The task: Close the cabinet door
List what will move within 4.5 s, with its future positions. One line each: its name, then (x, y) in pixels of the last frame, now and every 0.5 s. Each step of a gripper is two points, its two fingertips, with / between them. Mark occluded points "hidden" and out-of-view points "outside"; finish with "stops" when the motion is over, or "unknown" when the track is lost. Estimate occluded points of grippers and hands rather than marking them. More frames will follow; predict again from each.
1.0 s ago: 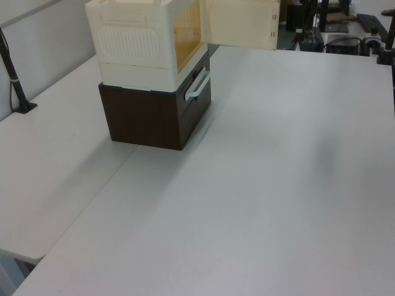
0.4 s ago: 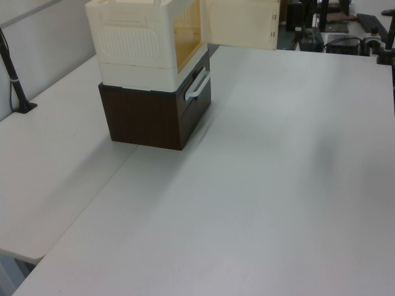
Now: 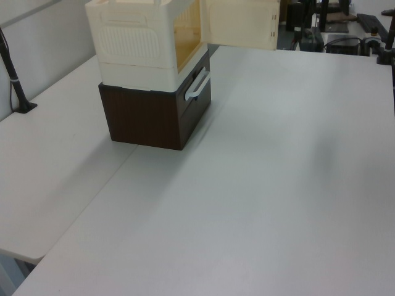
cream cabinet door: (242, 23) (242, 23) (242, 23) (242, 23) (235, 26) (219, 31) (195, 34) (190, 34) stops
gripper: (308, 27)/(299, 37) (304, 34)/(301, 40) (306, 28)/(307, 29) (289, 10)/(291, 12) (258, 25)/(259, 27) (229, 36)/(229, 36) (200, 41)/(200, 41) (188, 40)/(188, 40) (179, 33)/(179, 33) (195, 31)/(194, 31)

